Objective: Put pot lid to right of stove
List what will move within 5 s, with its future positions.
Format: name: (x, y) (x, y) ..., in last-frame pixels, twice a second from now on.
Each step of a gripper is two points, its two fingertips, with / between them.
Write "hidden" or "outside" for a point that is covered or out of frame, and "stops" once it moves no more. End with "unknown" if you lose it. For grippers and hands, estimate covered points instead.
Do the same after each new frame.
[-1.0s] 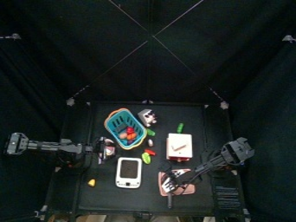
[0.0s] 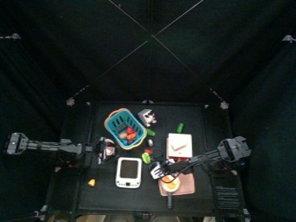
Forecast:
dark round pot lid: (160, 174) (153, 175) (152, 173) (152, 170) (152, 169) (151, 166) stops
robot's right gripper: (155, 171)/(161, 167) (148, 173)/(154, 169) (147, 171)/(153, 167) (147, 170)/(153, 165) (147, 167)/(152, 162) (148, 164)/(154, 159) (147, 164)/(153, 160) (148, 167)/(153, 162) (149, 167)/(155, 162) (147, 167)/(155, 161) (147, 168)/(155, 162)

